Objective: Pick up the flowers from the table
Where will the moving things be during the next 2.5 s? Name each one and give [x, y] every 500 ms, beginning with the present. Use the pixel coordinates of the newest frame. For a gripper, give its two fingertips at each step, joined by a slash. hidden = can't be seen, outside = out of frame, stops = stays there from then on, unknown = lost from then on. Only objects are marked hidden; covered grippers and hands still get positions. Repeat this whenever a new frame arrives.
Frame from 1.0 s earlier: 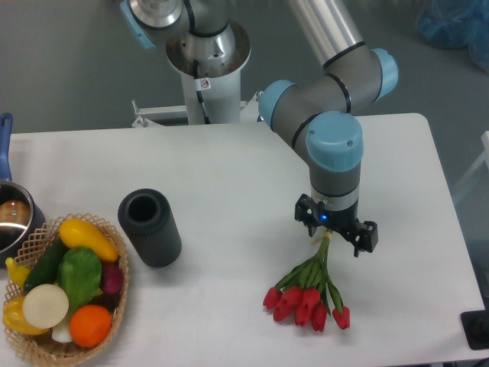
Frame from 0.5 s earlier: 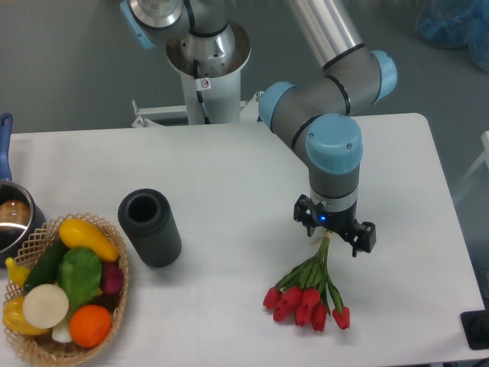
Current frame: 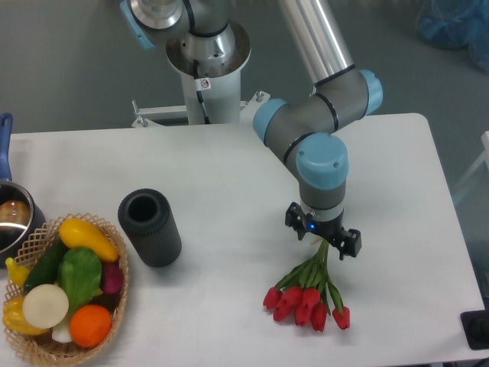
bunch of red tulips: [310, 286] [310, 286] [309, 288] [310, 284] [321, 276] [341, 267]
gripper: [339, 253]/[301, 235] [347, 269]/[309, 250] [337, 283]/[301, 264] [316, 273]/[316, 273] [323, 259]/[323, 259] [351, 246]/[351, 246]

